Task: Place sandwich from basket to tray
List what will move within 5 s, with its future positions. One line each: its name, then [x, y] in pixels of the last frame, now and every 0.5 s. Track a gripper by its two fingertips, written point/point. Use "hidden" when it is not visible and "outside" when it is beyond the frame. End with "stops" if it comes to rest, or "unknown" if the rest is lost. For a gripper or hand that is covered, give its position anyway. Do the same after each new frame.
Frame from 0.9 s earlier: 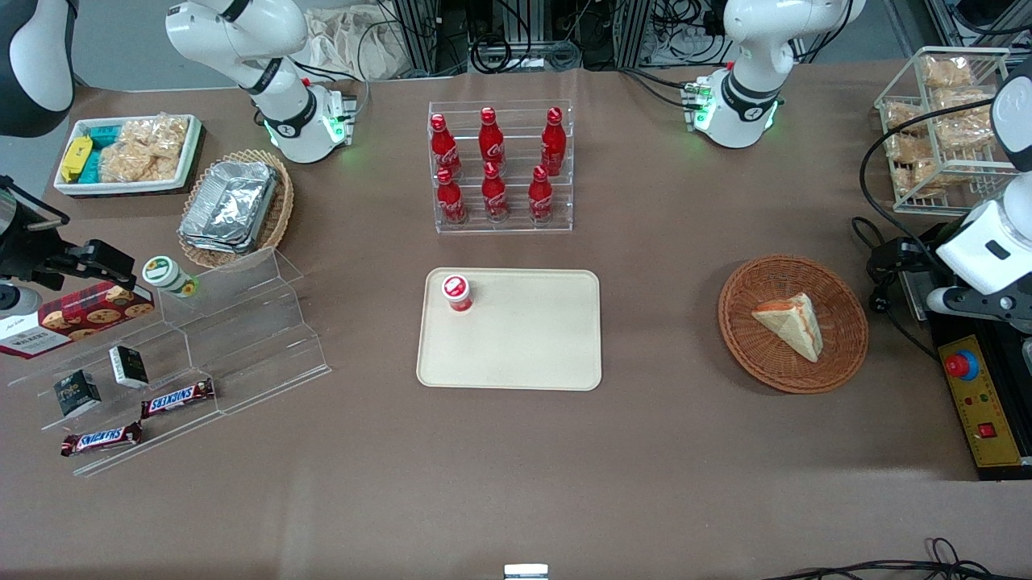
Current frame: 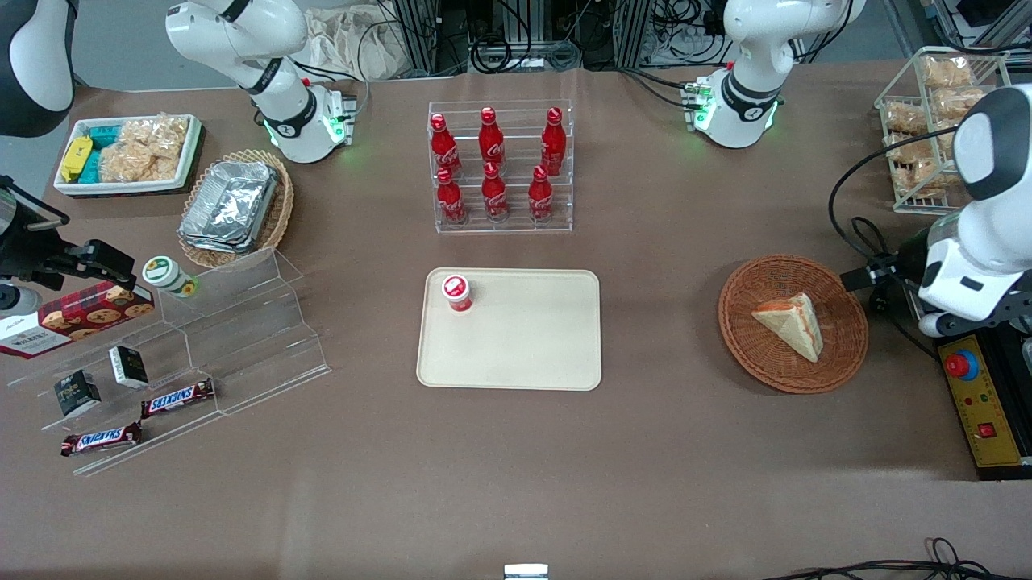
gripper: [847, 290]/[900, 273] [815, 308]/[852, 279] [798, 311]/[828, 279] [809, 325]/[833, 292] [796, 329]/[818, 295] [798, 332]/[819, 296] [800, 330]/[822, 294] [797, 330]/[819, 294] [787, 333]/[804, 305] [806, 330]/[815, 318] [783, 314]/[793, 309]

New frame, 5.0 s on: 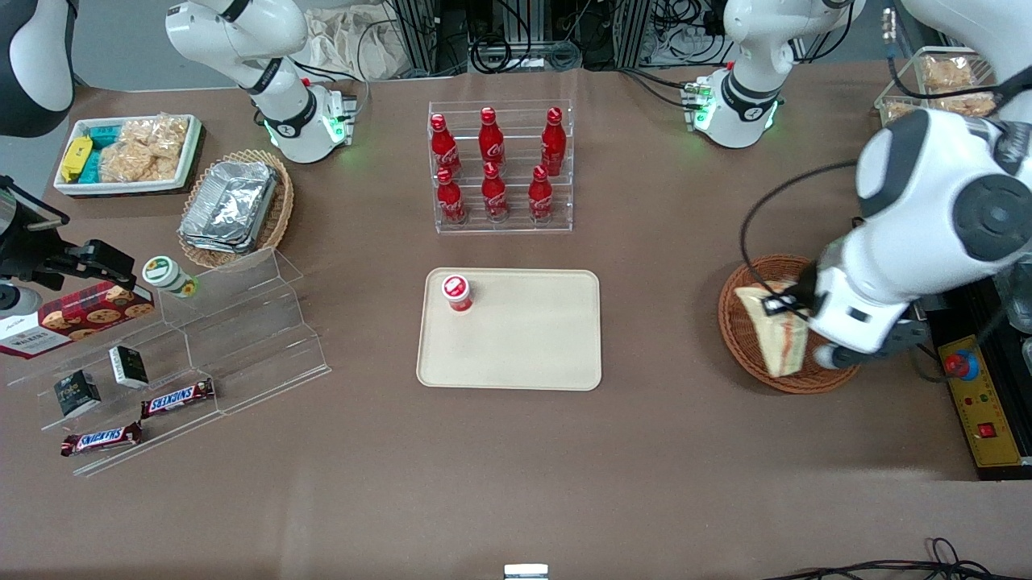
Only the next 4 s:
triangular sandwich: [779, 327] [627, 322] hidden hidden hidden [571, 337] stops
gripper: [774, 312]/[784, 308] [631, 293]/[642, 293] [571, 320]/[580, 319] [563, 326]/[583, 324] [576, 337]/[621, 329] [621, 328]/[671, 316] [691, 305]/[745, 294] [745, 295]/[802, 286] [781, 295]/[838, 290]

